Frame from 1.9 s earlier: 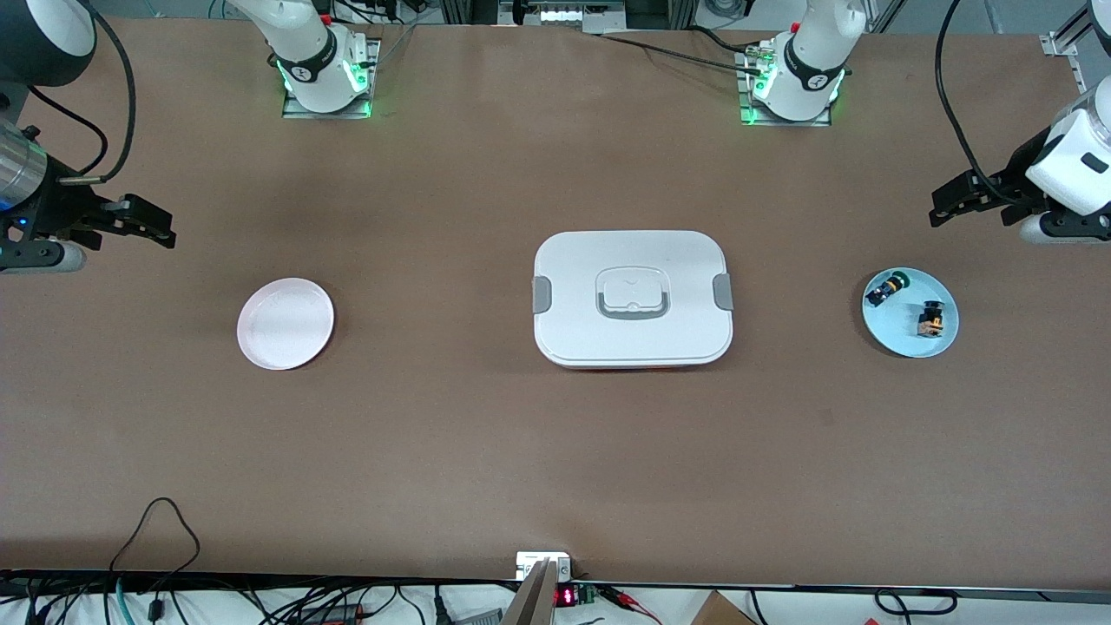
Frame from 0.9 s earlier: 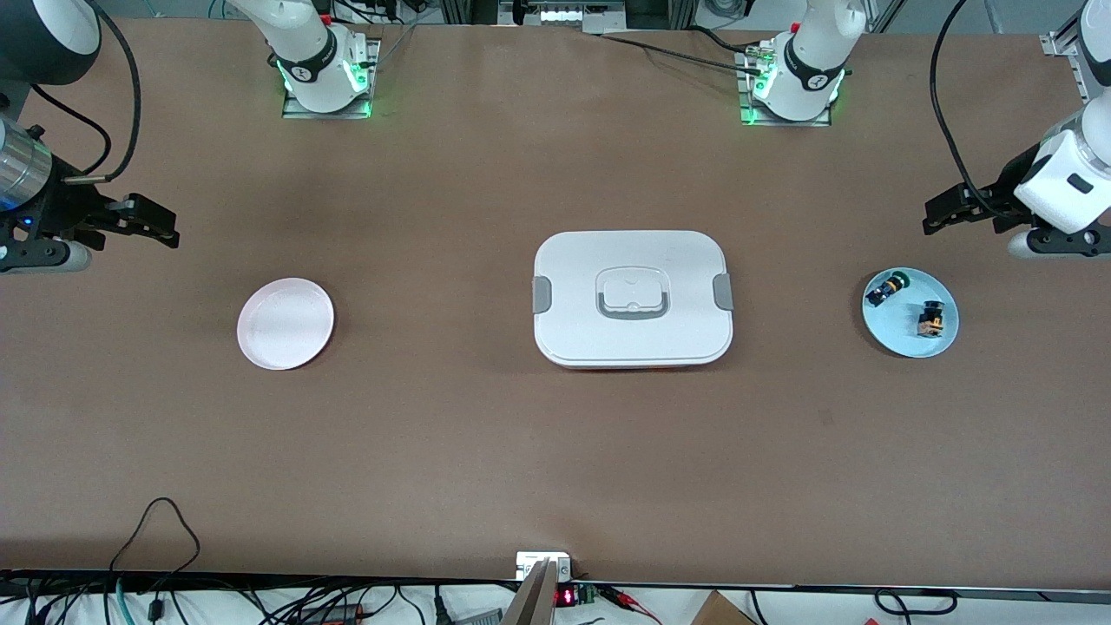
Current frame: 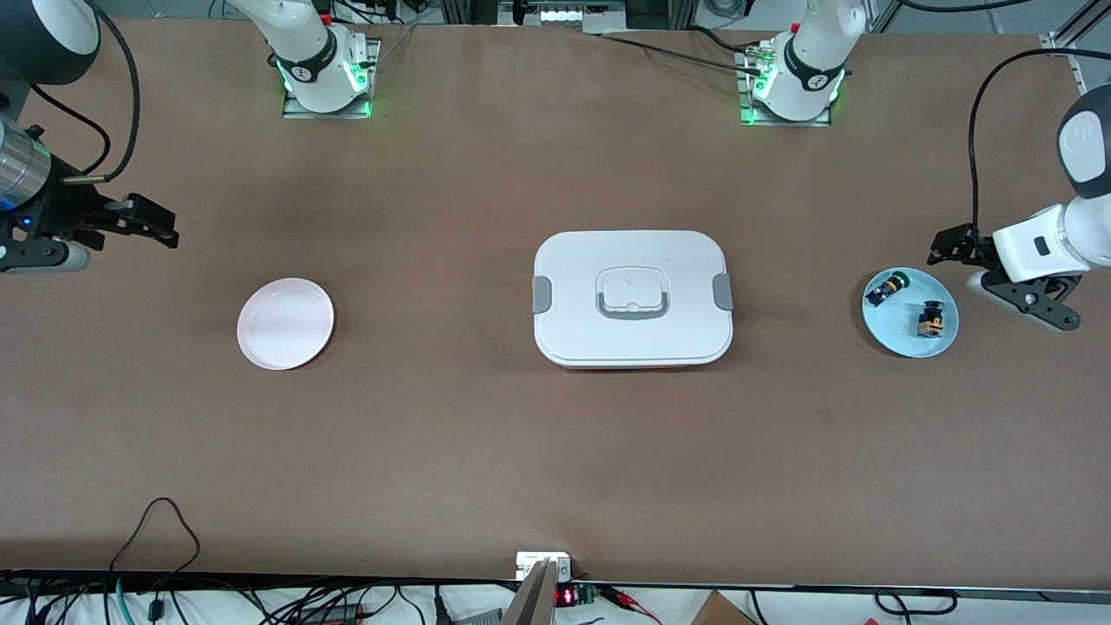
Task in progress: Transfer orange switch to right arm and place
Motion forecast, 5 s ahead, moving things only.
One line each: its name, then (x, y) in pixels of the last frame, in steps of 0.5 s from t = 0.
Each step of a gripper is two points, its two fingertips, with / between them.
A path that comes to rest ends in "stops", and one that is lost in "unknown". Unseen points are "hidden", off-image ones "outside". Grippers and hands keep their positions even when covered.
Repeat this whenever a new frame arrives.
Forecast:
orange and black switch: (930, 319) (930, 319) (930, 319) (930, 319) (930, 319) (930, 319) (930, 319) (924, 319) (877, 318) (823, 317) (767, 279)
robot's left gripper: (932, 260)/(983, 288) (940, 268)/(969, 313) (941, 279)/(943, 327) (945, 292)/(935, 335) (943, 296)/(934, 338) (937, 300)/(929, 341) (935, 303)/(928, 344) (932, 309)/(927, 340) (905, 302)/(902, 334) (821, 300)/(821, 337) (764, 260)/(762, 303)
robot's right gripper: (104, 244)/(172, 242) (108, 241)/(176, 239) (207, 248)/(259, 236) (308, 256)/(332, 241) (382, 259)/(390, 245) (492, 260)/(497, 248) (551, 255)/(552, 240) (569, 264)/(572, 246) (585, 260)/(588, 242) stops

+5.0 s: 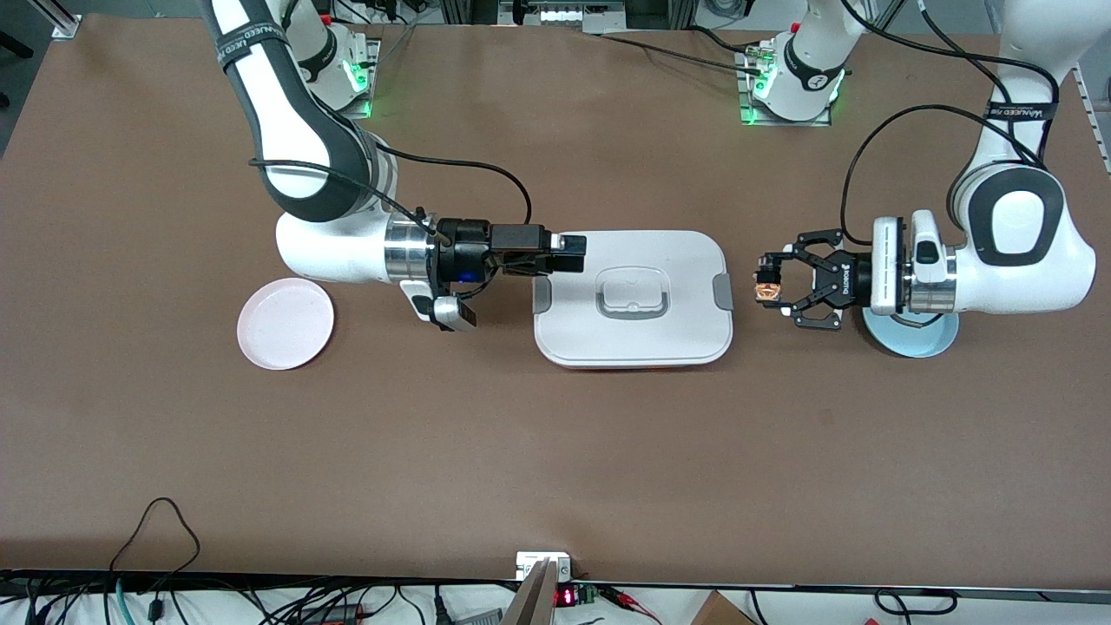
orange and black switch: (767, 279) (712, 269) (626, 269) (597, 269) (595, 269) (594, 269) (590, 271) (565, 278) (481, 286) (389, 269) (301, 274)
robot's left gripper: (764, 261)/(762, 303) (703, 244)/(702, 292) (616, 244)/(619, 295) (589, 244)/(594, 295) (588, 243)/(594, 295) (587, 245)/(593, 295) (600, 243)/(609, 310) (731, 314)/(755, 376) (859, 345)/(893, 395) (910, 334)/(954, 370) (945, 285)/(998, 302)
robot's right gripper: (585, 263)/(589, 246) (586, 279)/(588, 269) (589, 278)/(589, 268) (600, 274)/(602, 265) (604, 276)/(607, 271) (605, 277)/(607, 274) (605, 278)/(607, 274) (572, 296)/(577, 291) (483, 298)/(488, 291) (396, 278)/(405, 267) (289, 296)/(297, 280)

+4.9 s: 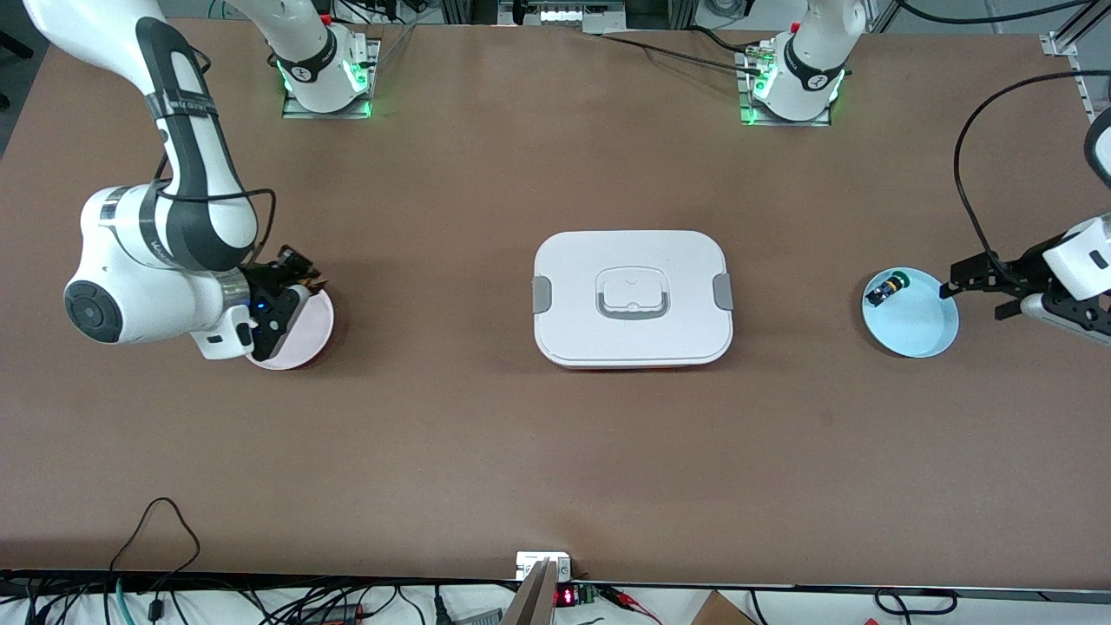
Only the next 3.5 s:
orange and black switch: (302, 271) (294, 288) (286, 306) (281, 318) stops
robot's left gripper: (942, 294)/(993, 314) (938, 255)/(997, 258) (921, 253)/(985, 248) (947, 235)/(1016, 229) (949, 235)/(1017, 229) (952, 234)/(1022, 230) (961, 232)/(1031, 232) (962, 232)/(1032, 232)
robot's right gripper: (303, 288)/(311, 273) (269, 323)/(274, 307) (276, 329)/(279, 314) (282, 328)/(286, 309) (265, 340)/(285, 296) (230, 305)/(270, 270) (204, 244)/(260, 227) (106, 235)/(173, 232)

